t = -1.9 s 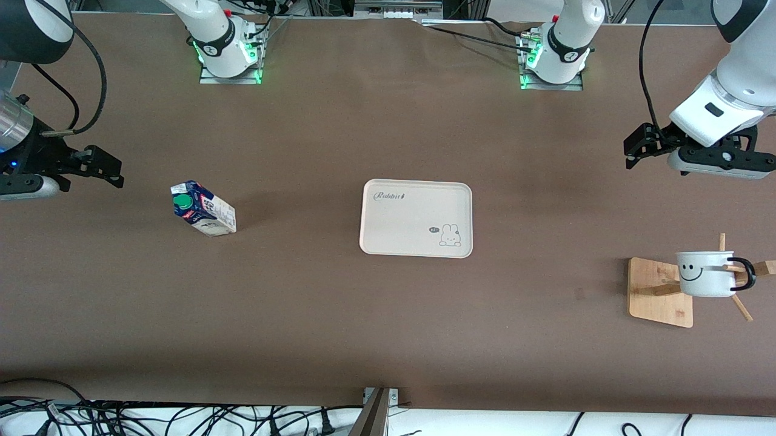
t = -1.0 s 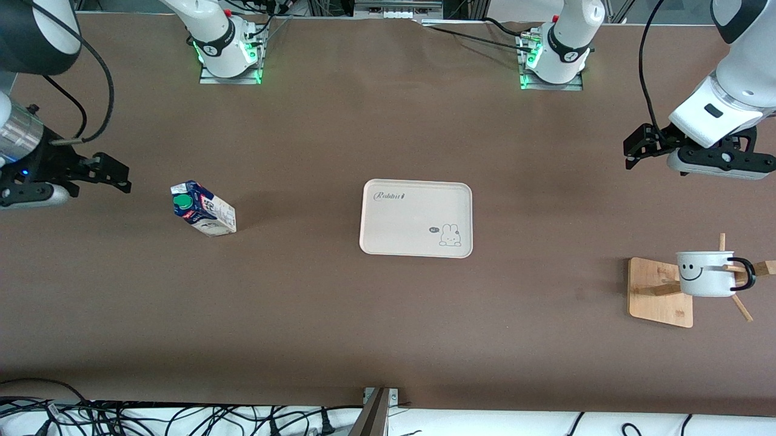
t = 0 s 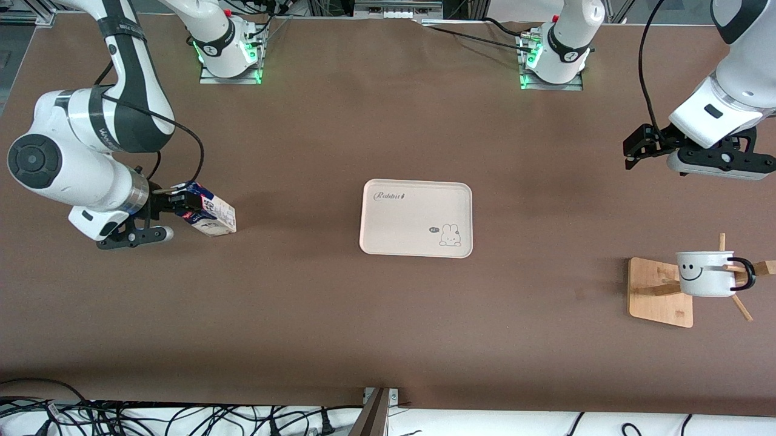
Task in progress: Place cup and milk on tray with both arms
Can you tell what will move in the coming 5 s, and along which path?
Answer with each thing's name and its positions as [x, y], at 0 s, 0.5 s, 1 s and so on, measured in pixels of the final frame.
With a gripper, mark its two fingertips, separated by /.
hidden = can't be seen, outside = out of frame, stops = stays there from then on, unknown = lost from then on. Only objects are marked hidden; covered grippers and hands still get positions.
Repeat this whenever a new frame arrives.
blue and white milk carton: [205, 208] [205, 208] [205, 208] [204, 208] [216, 210] [290, 207] [338, 203] [364, 198] [383, 194] stops
robot's right gripper: [159, 215]/[197, 209] [160, 206]/[196, 200] [171, 199]/[200, 194] [176, 198]/[196, 194] [178, 200]/[199, 197] [263, 194]/[285, 193] [351, 176]/[372, 177] [371, 180]/[391, 181] [361, 185]/[397, 187] [255, 185]/[299, 188] [170, 151]/[215, 152]

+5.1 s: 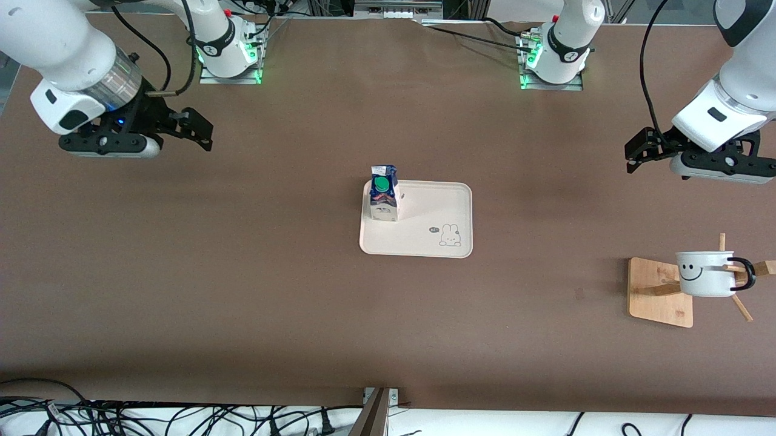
robot's left gripper: [630, 169]/[680, 176] [630, 170]/[681, 176] [628, 168]/[678, 174] [631, 175]/[674, 179] [633, 171]/[677, 174] [636, 198]/[681, 199] [643, 222]/[686, 216] [650, 237]/[692, 230] [662, 235]/[702, 227] [672, 250]/[713, 242] [673, 267]/[713, 260]
robot's right gripper: [161, 145]/[206, 146] [114, 148]/[159, 146] [109, 152]/[155, 149] [90, 153]/[138, 151] [87, 154]/[135, 152] [86, 155]/[133, 154] [86, 156]/[134, 154] [85, 160]/[133, 159] [75, 162]/[122, 163] [69, 159]/[115, 161] [80, 162]/[126, 163]

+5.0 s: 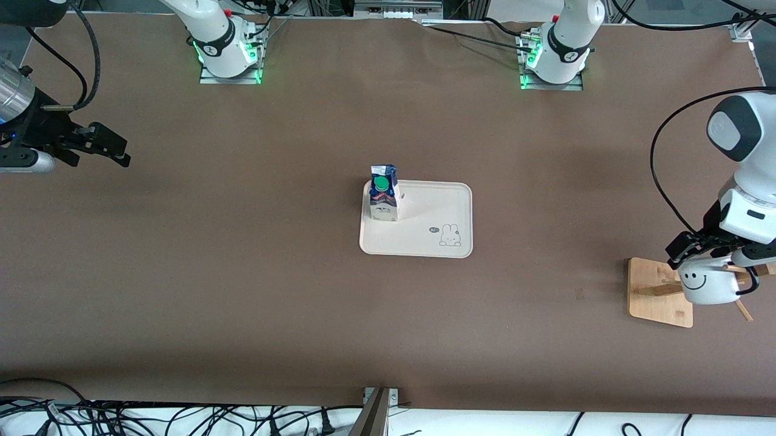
white smiley mug: [714, 280] [712, 276] [710, 276] [708, 275] [703, 275] [683, 273] [671, 272] [671, 272] [662, 271] [619, 266] [566, 255]
robot's left gripper: [673, 266]/[713, 259] [673, 267]/[713, 260] [679, 264]/[697, 261] [684, 264]/[688, 263] [674, 262]/[677, 261] [657, 256]/[661, 256] [639, 256]/[643, 256] [640, 256]/[644, 257] [635, 256]/[639, 256] [591, 249]/[595, 250] [535, 234]/[539, 234]

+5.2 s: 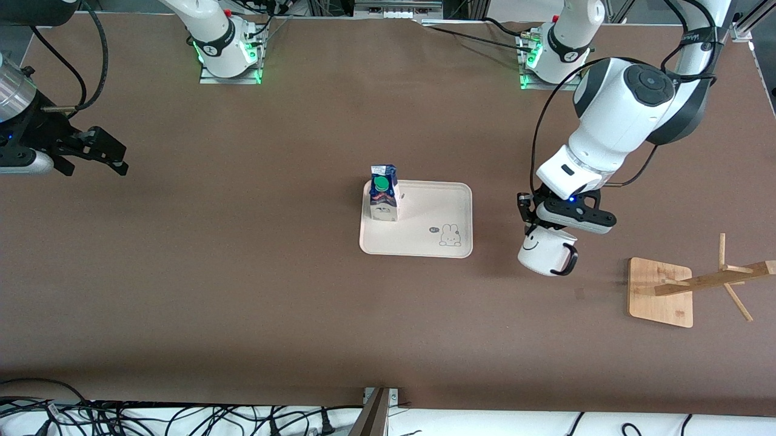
white smiley mug: [547, 251] [516, 244] [494, 239] [480, 225] [467, 220] [455, 215] [451, 207] [455, 204] stops
robot's left gripper: [528, 232]/[531, 233] [499, 225]/[502, 226] [482, 221]/[485, 222] [467, 205]/[471, 206] [448, 199]/[452, 199] [439, 205]/[442, 206] [431, 194]/[434, 195] [440, 191]/[443, 192] [436, 189]/[450, 191] [428, 189]/[461, 194] [464, 204]/[502, 208]

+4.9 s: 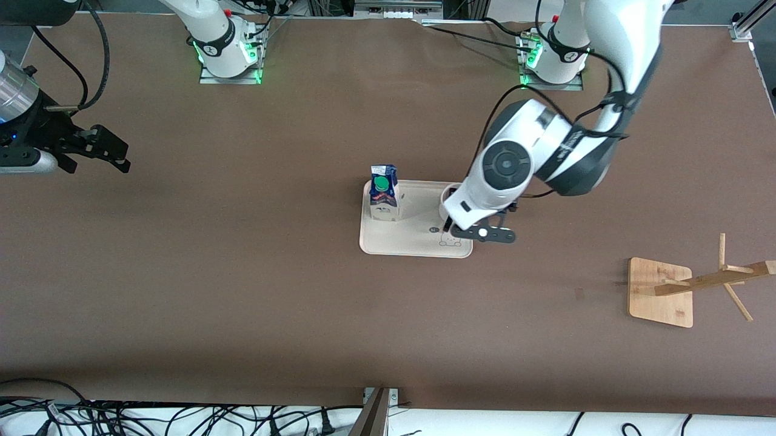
robot's left gripper: [458, 203]/[495, 207] [519, 223]/[560, 228] [554, 217]/[597, 224] [580, 190]/[628, 200] [579, 185]/[626, 195] [602, 176]/[652, 190] [631, 157]/[682, 166] [628, 160]/[678, 168] [625, 178]/[675, 187] stops

